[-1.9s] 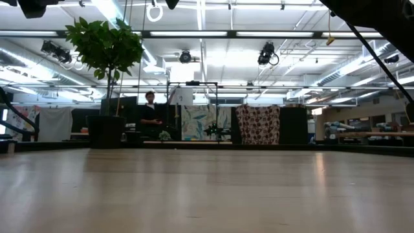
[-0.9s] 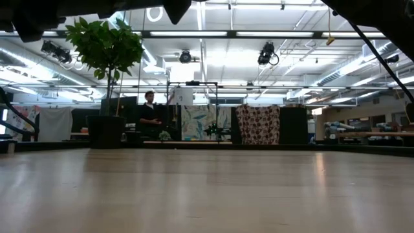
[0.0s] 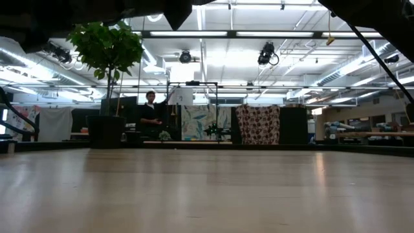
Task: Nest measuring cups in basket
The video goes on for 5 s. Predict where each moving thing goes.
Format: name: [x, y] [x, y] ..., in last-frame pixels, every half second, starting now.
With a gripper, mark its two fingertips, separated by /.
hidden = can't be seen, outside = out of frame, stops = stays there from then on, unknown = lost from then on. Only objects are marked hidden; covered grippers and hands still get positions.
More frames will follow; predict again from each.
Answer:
white plastic basket: hidden hidden hidden hidden hidden hidden hidden hidden hidden [4, 82] [10, 102]

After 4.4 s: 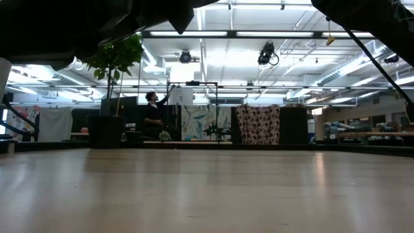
white plastic basket: [3, 78] [9, 100] [12, 110] [12, 110] [19, 111] [28, 111] stops

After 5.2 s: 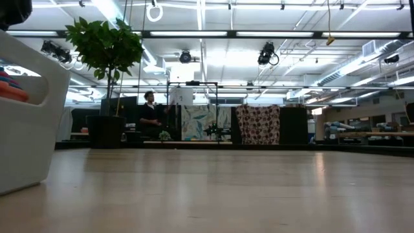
robot's left gripper: outside outside outside outside outside outside outside outside [52, 14]/[52, 14] [35, 7]/[35, 7] [40, 18]/[39, 18]
robot's right gripper: outside outside outside outside outside outside outside outside [305, 6]/[305, 6] [303, 28]/[303, 28] [304, 46]/[304, 46]

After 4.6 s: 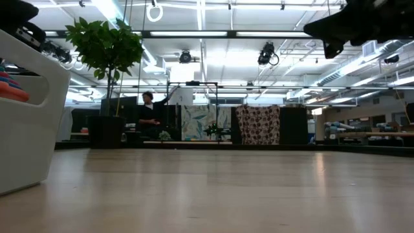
robot's left gripper: [34, 10]/[34, 10] [40, 18]/[40, 18] [40, 18]/[39, 18] [40, 25]/[40, 25] [44, 28]/[41, 26] stops
robot's right gripper: [302, 30]/[302, 30] [306, 41]/[306, 42] [317, 40]/[317, 40] [318, 41]/[318, 41] stops

